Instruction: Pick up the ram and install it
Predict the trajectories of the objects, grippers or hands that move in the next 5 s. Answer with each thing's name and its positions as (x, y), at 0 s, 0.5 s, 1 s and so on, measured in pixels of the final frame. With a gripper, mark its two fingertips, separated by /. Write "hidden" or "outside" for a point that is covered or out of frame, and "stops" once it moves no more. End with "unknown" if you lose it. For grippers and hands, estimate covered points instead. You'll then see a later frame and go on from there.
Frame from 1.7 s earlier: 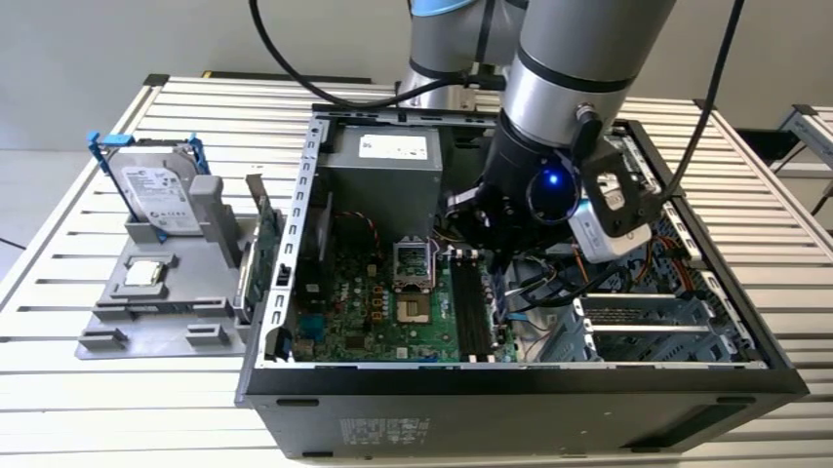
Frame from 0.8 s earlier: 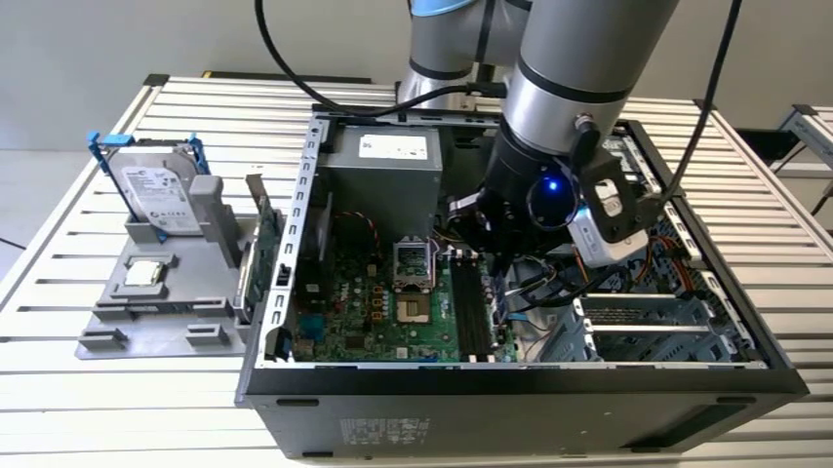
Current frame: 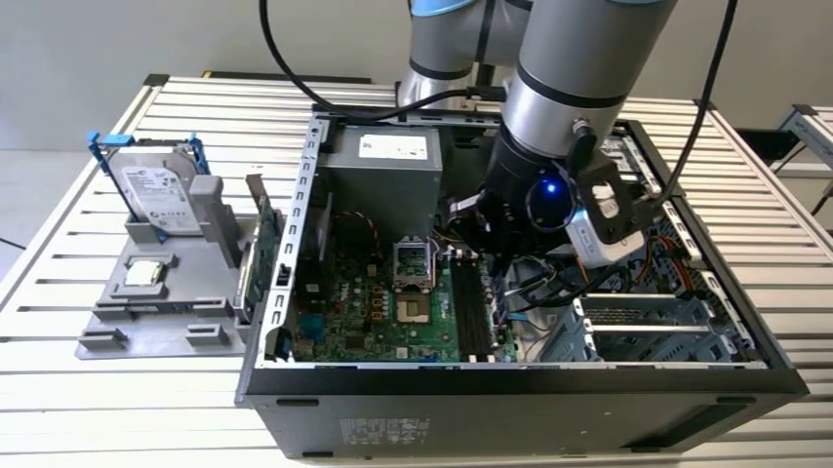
RAM stick: (497, 283) (497, 284) (496, 284) (496, 285) (495, 286) (494, 289) (493, 292) (492, 294) (491, 296) stops
gripper: (497, 271)/(497, 271) (497, 271)/(497, 271) (496, 271)/(496, 271) (496, 271)/(496, 271) (496, 272)/(496, 272) (494, 276)/(494, 276) (493, 280)/(493, 280) (491, 284)/(491, 284) (490, 287)/(490, 287) stops

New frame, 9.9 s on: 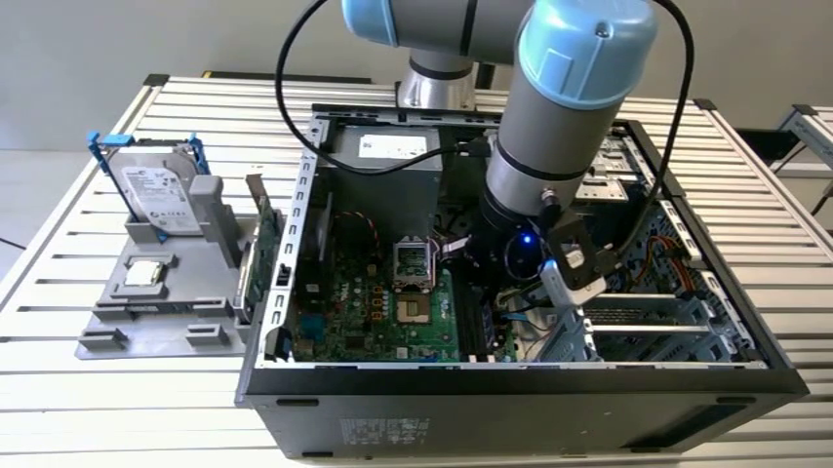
gripper: (486, 300)/(486, 300) (486, 300)/(486, 300) (486, 300)/(486, 300) (487, 300)/(487, 300) (487, 300)/(487, 300) (487, 301)/(487, 301) (487, 301)/(487, 301) (525, 296)/(453, 294) (526, 294)/(453, 292) (530, 285)/(456, 282) (533, 279)/(457, 276)

